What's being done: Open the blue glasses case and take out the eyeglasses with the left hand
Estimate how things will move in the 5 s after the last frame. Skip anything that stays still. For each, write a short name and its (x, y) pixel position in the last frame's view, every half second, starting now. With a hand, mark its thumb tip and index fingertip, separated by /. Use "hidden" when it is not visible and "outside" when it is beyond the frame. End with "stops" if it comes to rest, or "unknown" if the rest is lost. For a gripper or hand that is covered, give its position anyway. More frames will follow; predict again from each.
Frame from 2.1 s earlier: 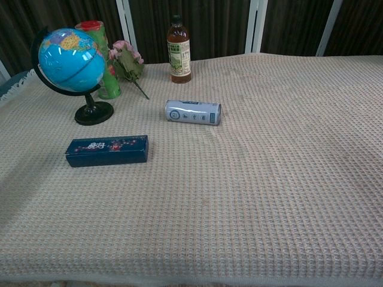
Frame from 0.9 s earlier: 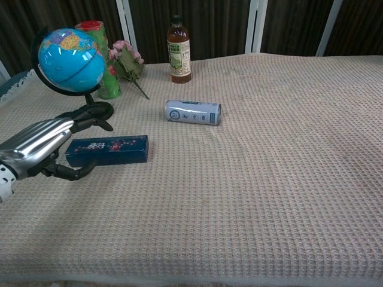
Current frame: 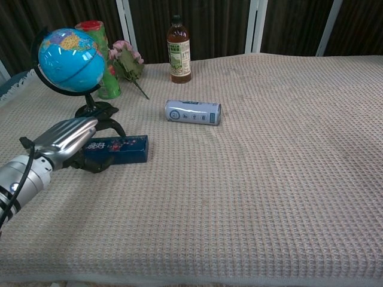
blue glasses case: (108, 151) (108, 151) (108, 150) (107, 149) (107, 147) (109, 144) (109, 144) (108, 147) (105, 152) (97, 170) (97, 182)
left robot hand: (113, 157)/(124, 138) (116, 154)/(125, 141) (117, 152)/(125, 140) (115, 144)/(124, 137) (115, 128)/(123, 123) (111, 123)/(124, 114) (79, 137)/(98, 140) (67, 145)/(84, 147) (59, 157)/(74, 160) (66, 186)/(86, 188) (84, 204)/(106, 201)

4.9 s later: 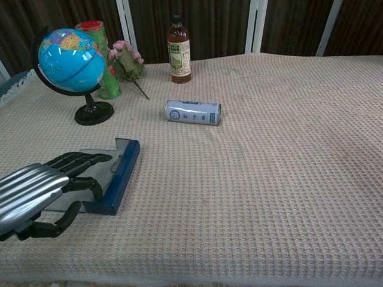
blue glasses case: (96, 179) (101, 194) (114, 199) (127, 196) (141, 188) (149, 181) (151, 179) stops
wire-framed eyeglasses: (114, 176) (124, 183) (132, 183) (139, 177) (144, 167) (146, 162) (146, 161) stops
left robot hand: (78, 202)/(99, 200) (107, 211)/(133, 203) (126, 207)/(154, 194) (142, 193)/(167, 183) (150, 173)/(175, 163) (147, 162)/(168, 145) (136, 156)/(152, 138) (130, 154)/(142, 142) stops

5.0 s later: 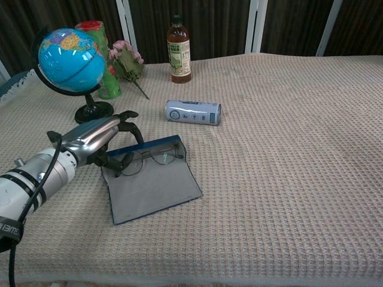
blue glasses case: (151, 179) (146, 177) (138, 170) (135, 160) (131, 157) (125, 155) (118, 145) (120, 149) (112, 142) (100, 131) (107, 144)
wire-framed eyeglasses: (148, 160) (148, 158) (146, 151) (140, 140) (134, 139) (128, 137) (121, 127) (130, 173) (132, 190) stops
left robot hand: (132, 153)/(141, 143) (133, 147)/(143, 139) (131, 137)/(143, 130) (124, 126)/(134, 120) (119, 126)/(129, 117) (112, 124)/(122, 116) (104, 114)/(114, 105) (105, 124)/(116, 109) (99, 116)/(109, 104) (86, 107)/(94, 95) (90, 128)/(94, 108)

